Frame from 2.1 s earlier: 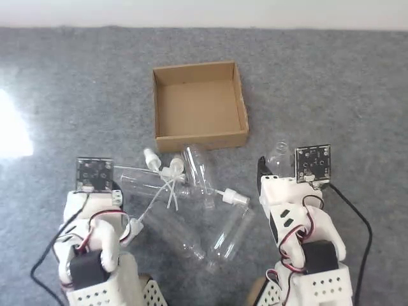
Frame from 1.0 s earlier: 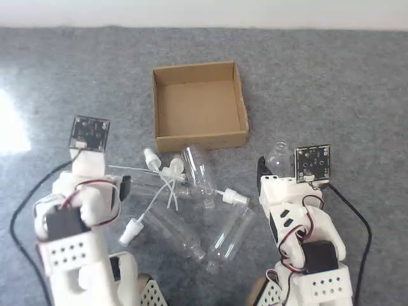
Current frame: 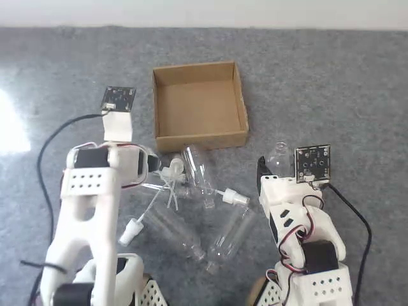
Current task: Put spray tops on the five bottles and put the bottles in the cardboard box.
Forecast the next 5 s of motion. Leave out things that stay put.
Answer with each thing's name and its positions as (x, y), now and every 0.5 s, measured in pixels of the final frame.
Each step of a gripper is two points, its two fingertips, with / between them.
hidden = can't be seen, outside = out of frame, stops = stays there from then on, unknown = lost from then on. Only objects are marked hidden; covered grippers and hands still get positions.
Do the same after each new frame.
white spray top: (157, 169) (157, 169) (157, 168) (157, 168) (156, 166) (156, 166) (153, 165) (150, 165) (141, 164) (127, 164) (112, 172)
left gripper: (129, 162)/(154, 164) (135, 160)/(160, 162) (140, 159)/(161, 161) (143, 159)/(159, 161) (143, 156)/(157, 157) (143, 155)/(156, 156) (141, 157)/(154, 158) (139, 158)/(152, 160) (132, 159)/(146, 160) (122, 159)/(136, 161) (106, 167)/(121, 168)

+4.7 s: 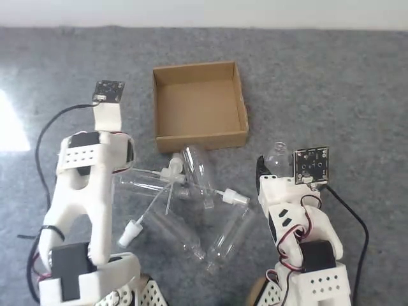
white spray top: (116, 167) (110, 175) (104, 184) (98, 192) (98, 192) (98, 192) (96, 192) (94, 193) (89, 190) (75, 184) (61, 179)
left gripper: (110, 163)/(125, 164) (104, 170)/(118, 171) (97, 177)/(112, 179) (91, 185)/(105, 187) (90, 185)/(105, 187) (89, 186)/(105, 189) (89, 189)/(105, 192) (89, 190)/(105, 194) (83, 186)/(98, 189) (69, 178)/(84, 180) (54, 171)/(69, 172)

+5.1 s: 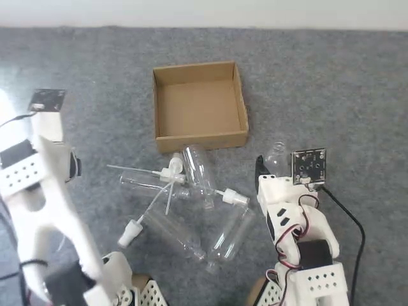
white spray top: (59, 178) (46, 171) (40, 161) (49, 147) (63, 127) (81, 104) (87, 102) (91, 106) (92, 109) (92, 109) (108, 112)
clear plastic bottle: (277, 164) (277, 163) (277, 163) (277, 163) (277, 163) (277, 163) (266, 161) (253, 159) (233, 163) (213, 170) (213, 170)
left gripper: (51, 170)/(66, 171) (36, 166)/(52, 164) (30, 156)/(48, 150) (38, 141)/(55, 132) (52, 120)/(68, 110) (69, 97)/(88, 86) (75, 97)/(95, 85) (78, 102)/(100, 89) (80, 106)/(103, 91) (80, 106)/(103, 91) (95, 107)/(119, 94)
right gripper: (260, 155)/(294, 153) (260, 154)/(293, 152) (260, 153)/(293, 152) (260, 153)/(293, 152) (260, 153)/(293, 152) (260, 153)/(293, 152) (248, 151)/(280, 147) (233, 149)/(263, 140) (211, 156)/(238, 141) (189, 166)/(214, 145) (189, 166)/(214, 145)

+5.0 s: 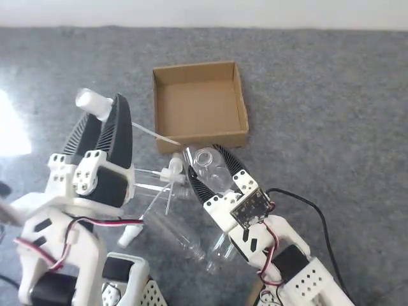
white spray top: (108, 112) (111, 129) (122, 139) (125, 141) (124, 145) (127, 147) (135, 144) (148, 146) (167, 151) (178, 155) (183, 158)
clear plastic bottle: (213, 170) (205, 176) (204, 178) (204, 178) (204, 179) (204, 179) (204, 179) (204, 180) (209, 179) stops
left gripper: (95, 107)/(119, 94) (97, 126)/(122, 113) (108, 138)/(134, 125) (111, 140)/(138, 128) (109, 144)/(137, 132) (111, 146)/(139, 134) (119, 142)/(148, 131) (131, 140)/(161, 133) (152, 142)/(179, 141) (164, 145)/(190, 145) (166, 146)/(193, 146)
right gripper: (189, 166)/(214, 145) (181, 173)/(205, 150) (179, 175)/(202, 151) (178, 175)/(201, 151) (179, 176)/(202, 152) (179, 177)/(202, 152) (179, 177)/(202, 152) (179, 178)/(201, 154) (186, 177)/(208, 154) stops

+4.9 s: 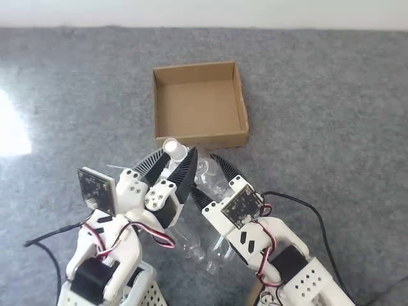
white spray top: (182, 157) (187, 160) (193, 162) (194, 163) (197, 164) (201, 166) (200, 168) (204, 168) (214, 170) (216, 171) (218, 172)
left gripper: (168, 147)/(195, 147) (156, 143)/(184, 143) (145, 138)/(172, 139) (127, 133)/(154, 130) (146, 135)/(171, 134) (158, 137)/(184, 139) (149, 138)/(176, 136) (162, 142)/(193, 145) (173, 145)/(204, 153) (164, 144)/(195, 150) (156, 143)/(187, 147)
right gripper: (189, 176)/(211, 154) (189, 176)/(211, 154) (189, 175)/(211, 154) (190, 177)/(212, 155) (191, 177)/(213, 156) (191, 177)/(214, 156) (190, 177)/(212, 156) (191, 177)/(213, 156) (191, 177)/(214, 156) (194, 175)/(217, 154) (197, 172)/(220, 152)

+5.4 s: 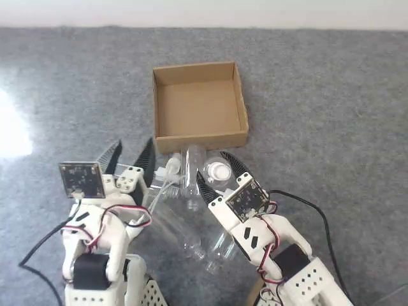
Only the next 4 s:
white spray top: (218, 172) (229, 168) (238, 161) (244, 155) (254, 148) (255, 126) (245, 102) hidden hidden
clear plastic bottle: (217, 173) (228, 171) (235, 164) (239, 154) (246, 143) (248, 124) (241, 107) hidden hidden
left gripper: (120, 140)/(152, 137) (100, 145)/(128, 139) (101, 148)/(129, 142) (107, 164)/(135, 159) (112, 179)/(140, 174) stops
right gripper: (198, 171)/(221, 151) (211, 168)/(235, 151) (216, 161)/(242, 144) (218, 152)/(246, 133) (223, 140)/(254, 121) (224, 120)/(257, 101) (210, 100)/(241, 82) (189, 95)/(217, 78) (176, 92)/(203, 76)

